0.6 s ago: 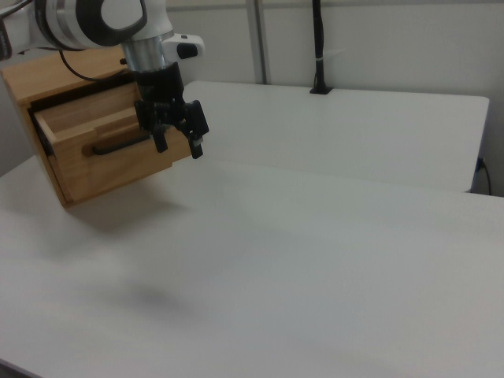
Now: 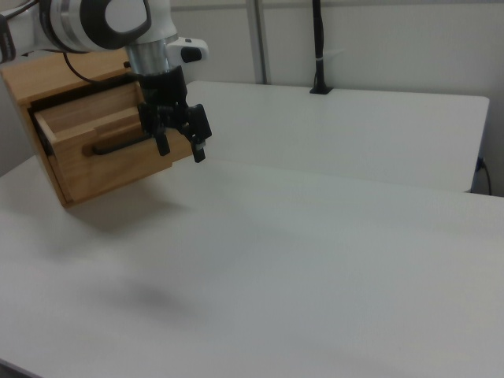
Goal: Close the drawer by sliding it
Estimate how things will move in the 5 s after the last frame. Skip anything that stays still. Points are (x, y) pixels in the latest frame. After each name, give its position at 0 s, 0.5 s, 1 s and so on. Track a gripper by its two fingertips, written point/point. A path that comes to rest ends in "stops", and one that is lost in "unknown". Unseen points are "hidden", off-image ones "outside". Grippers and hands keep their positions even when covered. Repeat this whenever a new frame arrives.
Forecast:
wooden drawer with black handle: (109, 132) (109, 132) (109, 132) (109, 132) (109, 132) (102, 124) (94, 114) (85, 105) (82, 101) stops
gripper: (199, 161)/(167, 155) (200, 167)/(167, 161) (190, 174)/(152, 177) (167, 179)/(165, 180) (144, 166)/(144, 166) (130, 147)/(130, 147) (111, 134)/(111, 134) (111, 142)/(111, 142) (109, 142)/(109, 142) (105, 134)/(105, 134) (107, 134)/(107, 134)

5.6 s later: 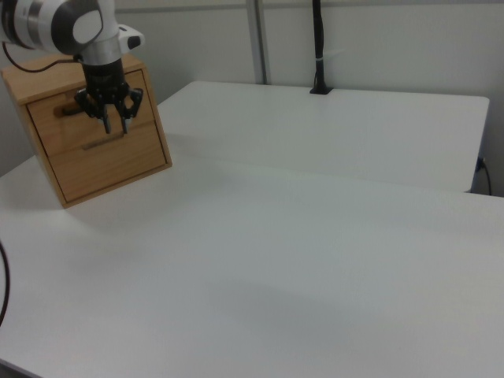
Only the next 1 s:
gripper: (125, 131)/(110, 131) (151, 139)/(108, 137) (178, 149)/(141, 143)

